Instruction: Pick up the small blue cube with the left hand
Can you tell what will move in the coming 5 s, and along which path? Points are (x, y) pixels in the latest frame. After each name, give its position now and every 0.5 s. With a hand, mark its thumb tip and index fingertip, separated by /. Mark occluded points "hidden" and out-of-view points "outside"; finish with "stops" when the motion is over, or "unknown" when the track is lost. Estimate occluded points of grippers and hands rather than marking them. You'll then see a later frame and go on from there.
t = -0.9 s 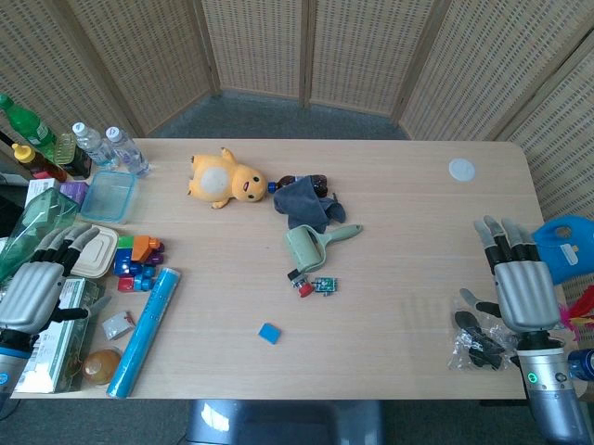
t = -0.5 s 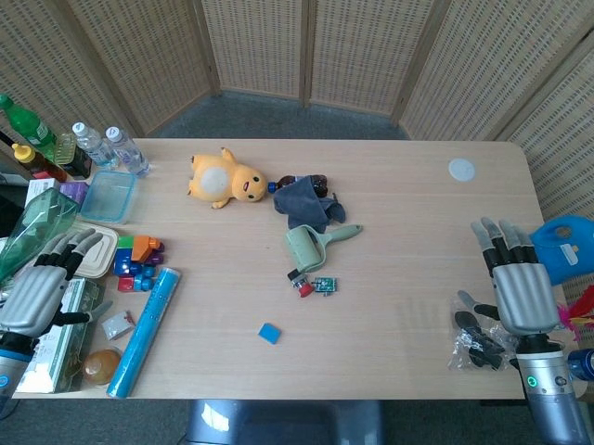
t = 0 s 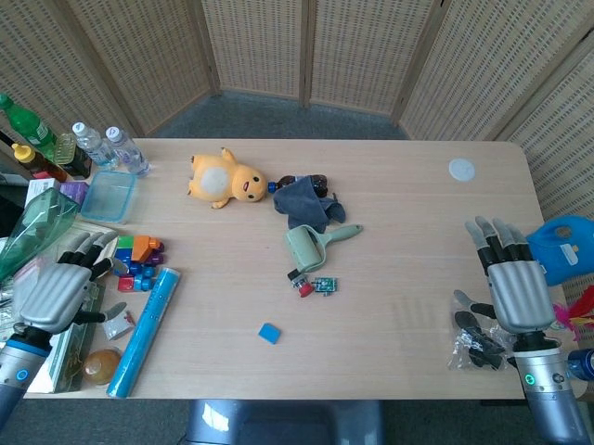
small blue cube: (269, 333) (269, 333) (269, 333) (269, 333) (269, 333) (269, 333) (269, 333) (269, 334) (266, 331) (249, 300) (190, 244)
left robot hand: (125, 304)/(126, 271) (172, 315)/(174, 284) (206, 328)/(211, 301) (230, 337)/(237, 311) (247, 343)/(253, 315) (261, 345)/(267, 319) (267, 347)/(274, 322) (271, 346)/(275, 324) (268, 341)/(271, 321) (254, 311)/(251, 291) (200, 256)/(190, 232)
right robot hand: (456, 291)/(468, 222) (455, 288)/(465, 219) (460, 287)/(473, 216) (468, 288)/(482, 218) (476, 290)/(493, 219) (484, 291)/(504, 220) (492, 292)/(514, 220) (496, 292)/(521, 221) (497, 292)/(522, 220) (483, 291)/(504, 220) (469, 293)/(486, 222)

